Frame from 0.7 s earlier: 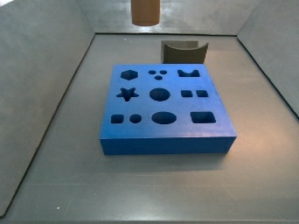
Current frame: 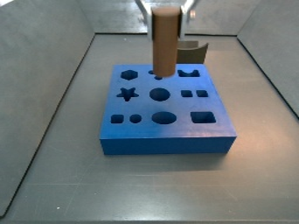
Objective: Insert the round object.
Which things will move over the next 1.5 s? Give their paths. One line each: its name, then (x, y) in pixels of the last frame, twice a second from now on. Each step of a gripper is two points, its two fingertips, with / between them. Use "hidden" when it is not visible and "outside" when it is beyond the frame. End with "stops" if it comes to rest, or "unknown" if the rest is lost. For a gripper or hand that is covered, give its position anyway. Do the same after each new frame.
brown cylinder peg: (165, 42) (166, 65) (165, 71) (158, 75)
robot gripper: (150, 40)/(181, 39) (153, 64)/(181, 64) (152, 71)/(179, 71) (145, 76)/(171, 77)

